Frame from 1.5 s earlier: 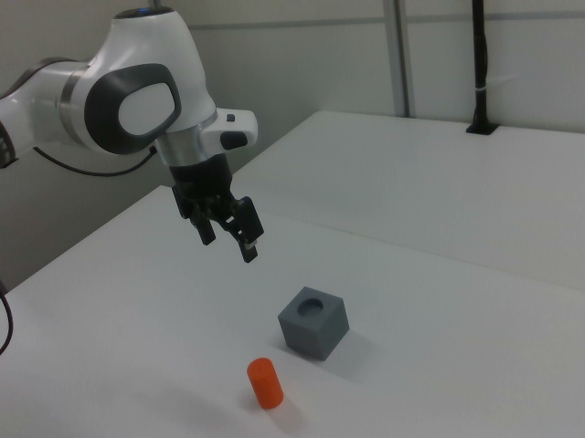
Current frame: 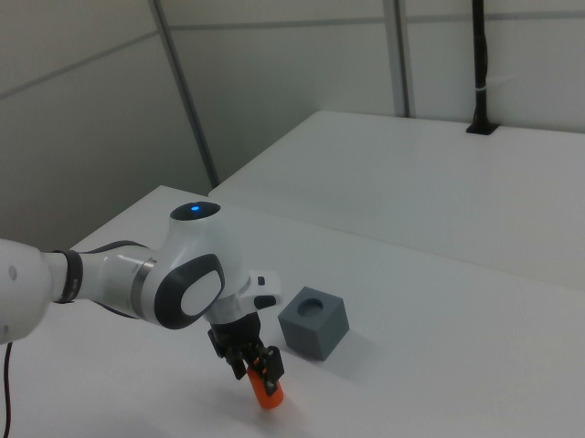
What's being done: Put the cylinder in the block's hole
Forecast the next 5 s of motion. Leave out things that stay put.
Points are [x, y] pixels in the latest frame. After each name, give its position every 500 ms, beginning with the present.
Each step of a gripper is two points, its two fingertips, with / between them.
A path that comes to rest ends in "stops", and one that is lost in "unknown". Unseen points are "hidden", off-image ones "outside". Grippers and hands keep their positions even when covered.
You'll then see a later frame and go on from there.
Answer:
orange cylinder: [265, 383] [268, 350] [270, 317] [282, 305] [295, 299] [305, 295] stops
gripper: [272, 392]/[242, 377] [276, 390]/[257, 380] [270, 329]/[251, 320] [300, 301]/[281, 293] [305, 302]/[286, 294] [309, 299]/[290, 291] [313, 300]/[294, 292] [313, 300]/[294, 291] [308, 299]/[289, 291] [311, 301]/[282, 289] [296, 278]/[259, 264]

